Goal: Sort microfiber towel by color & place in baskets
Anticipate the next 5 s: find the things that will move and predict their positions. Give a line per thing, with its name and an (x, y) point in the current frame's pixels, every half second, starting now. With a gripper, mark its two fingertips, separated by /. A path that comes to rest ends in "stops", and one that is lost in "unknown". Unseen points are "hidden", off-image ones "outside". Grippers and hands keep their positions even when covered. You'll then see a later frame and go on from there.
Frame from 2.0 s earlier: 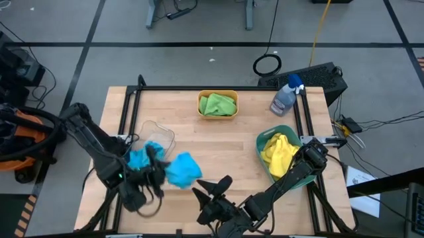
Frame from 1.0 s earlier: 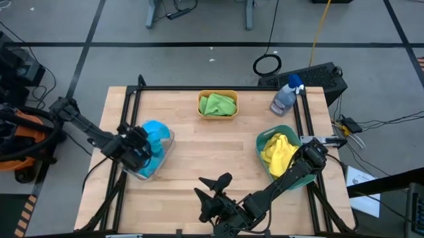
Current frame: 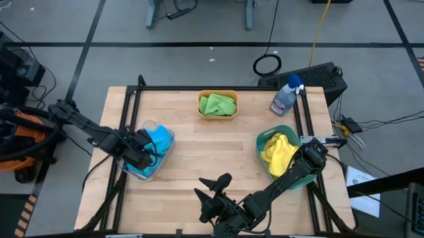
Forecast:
robot's left gripper: (142, 141)/(147, 150) (154, 140)/(155, 142) (153, 143)/(154, 144) (153, 144)/(154, 147) (161, 142)/(162, 150) (173, 158)/(173, 165) (167, 173)/(167, 174) (172, 175)/(172, 175) (177, 171)/(177, 172) (170, 162)/(170, 163) (164, 161)/(164, 161)
robot's right gripper: (195, 187)/(199, 178) (194, 191)/(197, 182) (195, 188)/(196, 184) (196, 188)/(197, 186) (204, 185)/(204, 185) (223, 178)/(223, 178) (238, 180)/(238, 180) (244, 173)/(244, 173) (251, 170)/(251, 170) (261, 163)/(261, 163) (264, 164)/(264, 164)

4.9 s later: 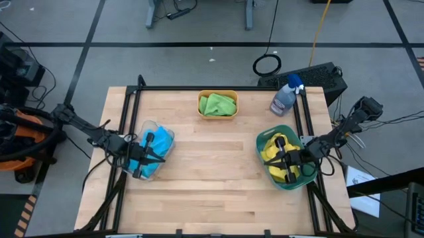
robot's left gripper: (165, 161)/(165, 162) (160, 158)/(160, 159) (160, 157)/(160, 158) (160, 160)/(160, 161) (161, 157)/(161, 158) (162, 156)/(161, 157) (162, 156)/(162, 157) (162, 156)/(162, 157) (164, 149)/(164, 149) (166, 142)/(166, 142) (166, 142)/(166, 144)
robot's right gripper: (264, 164)/(264, 164) (264, 163)/(264, 163) (263, 160)/(263, 160) (261, 156)/(261, 156) (263, 151)/(263, 151) (267, 148)/(267, 148) (268, 150)/(268, 150) stops

